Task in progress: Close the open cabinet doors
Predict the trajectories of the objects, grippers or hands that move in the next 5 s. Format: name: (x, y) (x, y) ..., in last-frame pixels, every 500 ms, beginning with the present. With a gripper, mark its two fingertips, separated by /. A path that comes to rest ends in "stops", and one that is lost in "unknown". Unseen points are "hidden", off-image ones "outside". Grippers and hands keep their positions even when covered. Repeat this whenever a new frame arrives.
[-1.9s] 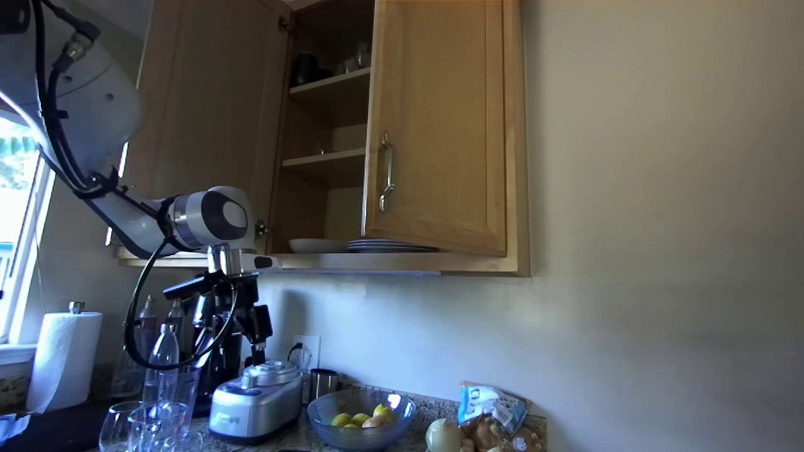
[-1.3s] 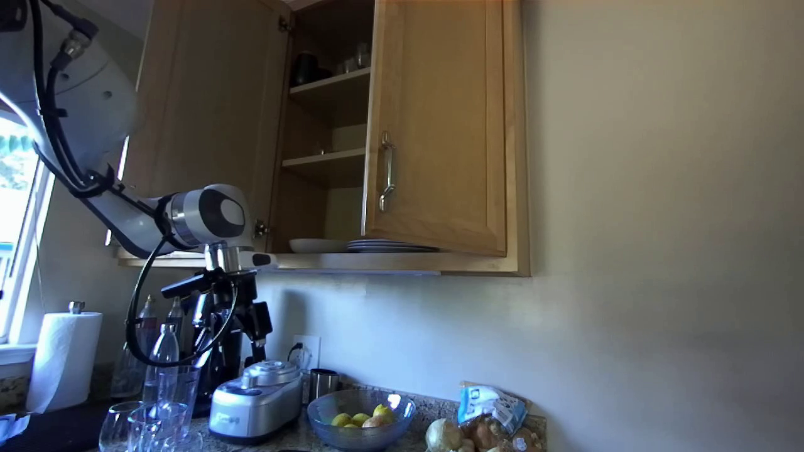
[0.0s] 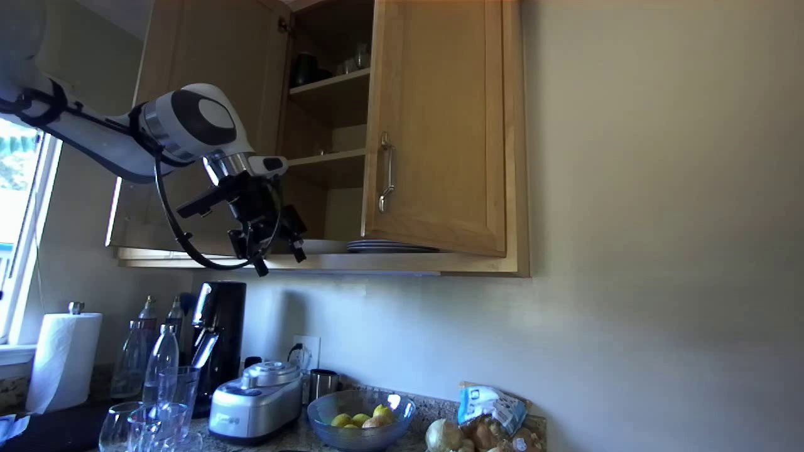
gripper: (301, 260)/(267, 274) (305, 256)/(270, 270) (307, 247)/(270, 262) (302, 217)/(266, 233) (291, 178)/(255, 198) (290, 132)/(255, 157) (320, 115)/(284, 142) (345, 119)/(309, 147) (363, 104)/(326, 135) (391, 126)/(353, 154) (372, 146)/(337, 170)

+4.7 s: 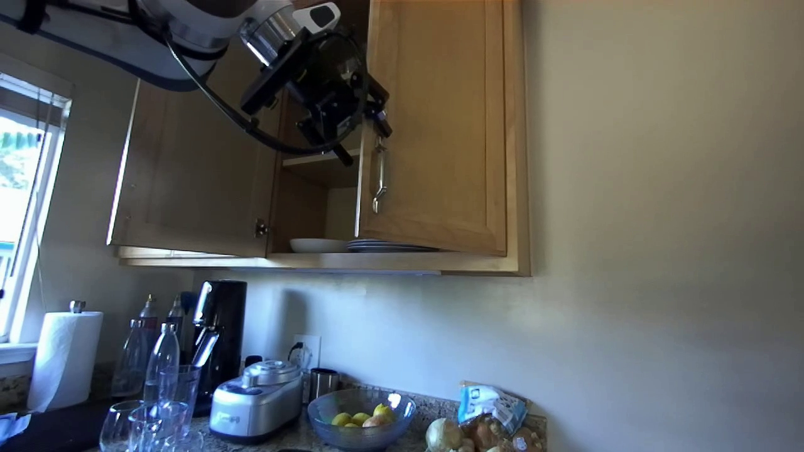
gripper: (389, 137)/(352, 163) (353, 162)/(319, 182) (299, 184)/(264, 198) (280, 218)/(242, 225) (251, 258)/(210, 261) (245, 259)/(204, 261) (225, 255)/(184, 254) (185, 223)/(139, 217) (148, 198)/(96, 188) (150, 219)/(100, 208) (141, 224)/(94, 211)

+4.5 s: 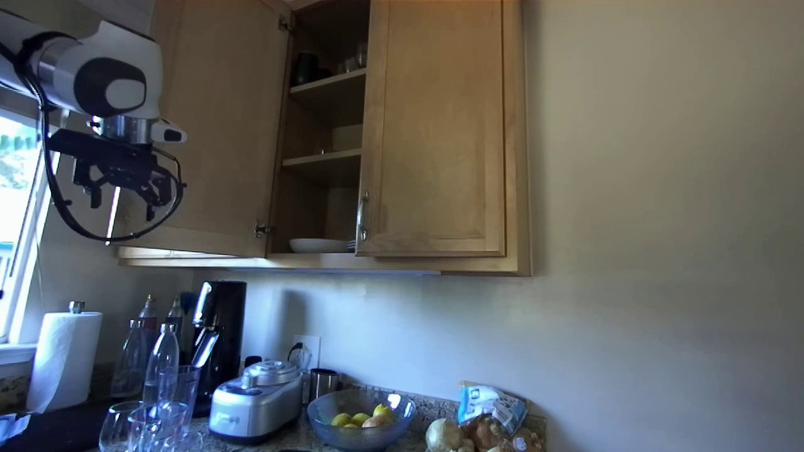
gripper: (149, 218)/(100, 207) (142, 224)/(95, 211) (142, 211)/(97, 202) (154, 204)/(111, 198) (175, 176)/(134, 173) (165, 195)/(122, 190) (157, 212)/(114, 205) (147, 212)/(105, 203) (147, 201)/(105, 196) (160, 199)/(121, 196) (168, 188)/(130, 187)

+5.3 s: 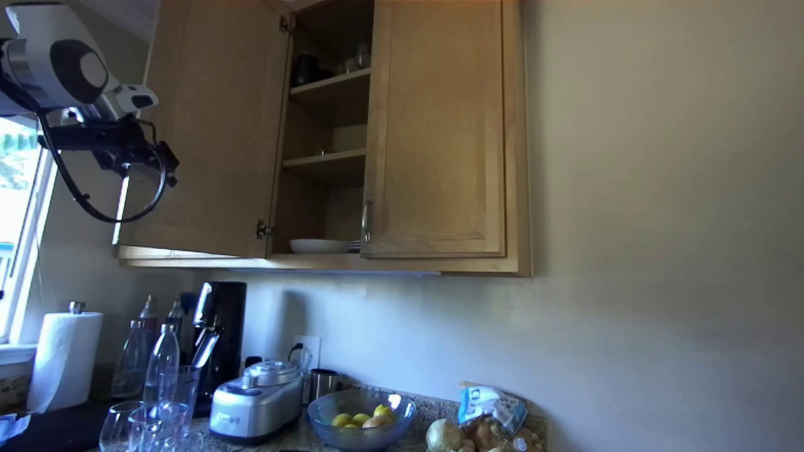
wooden cabinet door: (207, 122) (226, 119) (248, 119) stops
gripper: (173, 183)/(135, 183) (207, 172)/(173, 176) (247, 176)/(216, 183) (251, 173)/(221, 185) (249, 174)/(219, 185) (243, 174)/(212, 185) (242, 173)/(212, 184) (220, 137)/(187, 149) (182, 132)/(144, 138) (186, 145)/(169, 147) (195, 155)/(193, 156)

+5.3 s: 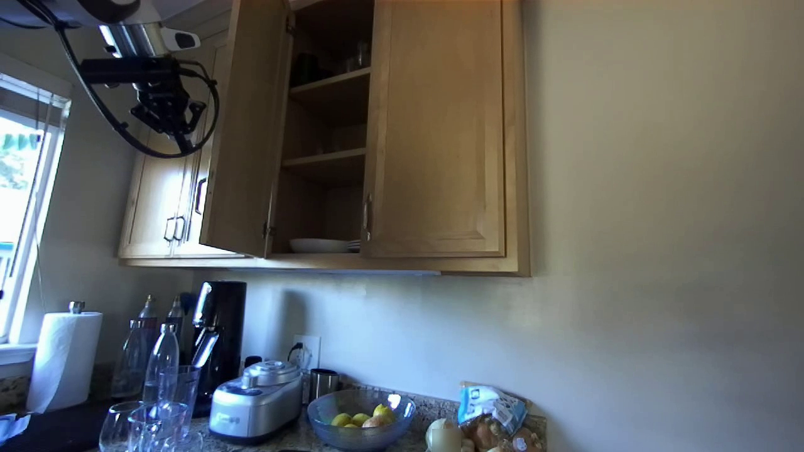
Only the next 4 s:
wooden cabinet door: (247, 119) (268, 121) (289, 123) (297, 124) (303, 125) (306, 126) (308, 127) stops
gripper: (191, 150)/(188, 150) (225, 178)/(222, 178) (279, 190)/(276, 191) (312, 188)/(309, 189) (281, 194)/(276, 195) (257, 236)/(230, 239) (242, 267)/(203, 265) (237, 274)/(199, 273) (237, 275)/(199, 273)

